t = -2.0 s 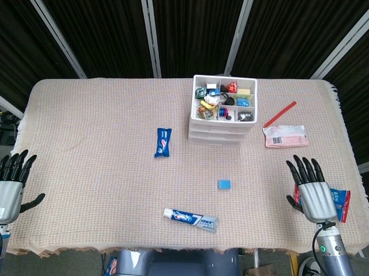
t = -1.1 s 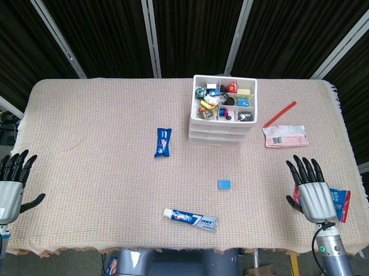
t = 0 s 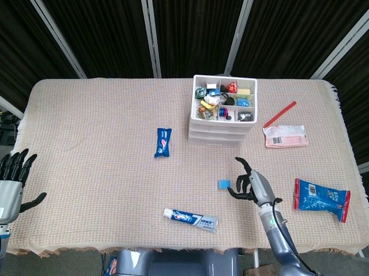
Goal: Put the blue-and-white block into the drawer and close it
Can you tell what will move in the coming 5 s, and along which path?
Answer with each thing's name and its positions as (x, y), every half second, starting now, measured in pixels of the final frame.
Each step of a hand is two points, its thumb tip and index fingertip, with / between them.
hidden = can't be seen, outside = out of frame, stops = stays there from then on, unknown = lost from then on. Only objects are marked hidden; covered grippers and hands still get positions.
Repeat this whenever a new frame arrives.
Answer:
clear plastic drawer: (217, 134) (217, 134) (217, 134) (217, 134) (217, 134) (217, 134) (217, 134) (214, 134) (212, 135) (209, 138) (209, 141)
right robot hand: (228, 188)/(236, 158) (207, 175)/(217, 151) (200, 163)/(211, 143) (198, 157)/(207, 140) (203, 150)/(210, 137) (204, 146)/(206, 140) (206, 144)/(209, 137) (203, 141)/(206, 135) (201, 142)/(203, 137) (198, 151)/(199, 145) (196, 163)/(200, 153)

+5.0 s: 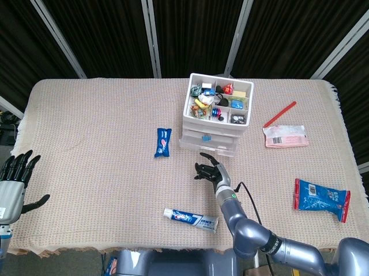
right robot hand: (196, 163)/(200, 153) (205, 179)/(208, 163) (224, 172)/(228, 148) (224, 165)/(227, 145) (220, 168)/(222, 152) (220, 172)/(222, 155) (220, 184)/(224, 156) (227, 204)/(225, 176) (226, 200)/(224, 180) (226, 193)/(225, 176) (227, 191)/(225, 176)

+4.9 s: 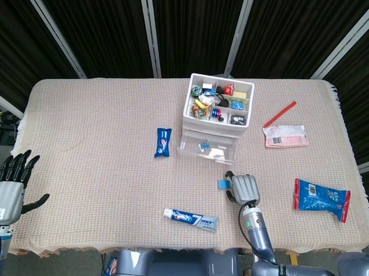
blue-and-white block: (224, 184) (222, 185) (219, 187) (220, 186) (228, 159) (229, 155) (229, 155) (230, 155) (230, 155) (230, 154) (231, 148)
right robot hand: (227, 191)/(226, 175) (224, 190)/(223, 179) (221, 191)/(220, 182) (222, 190)/(220, 181) (230, 165)/(229, 154) (230, 159)/(231, 140) (229, 164)/(231, 140) (236, 183)/(222, 164) (220, 186)/(205, 170) (213, 179)/(200, 164) (216, 170)/(206, 154)

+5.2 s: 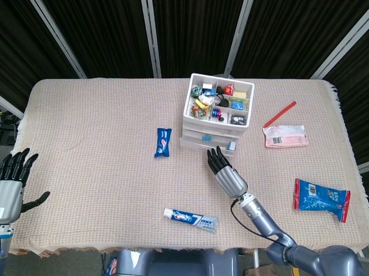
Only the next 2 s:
right robot hand: (218, 167)/(208, 150) (223, 158)/(216, 141) (229, 161)/(223, 143) (251, 174)/(236, 152) (287, 199)/(288, 162)

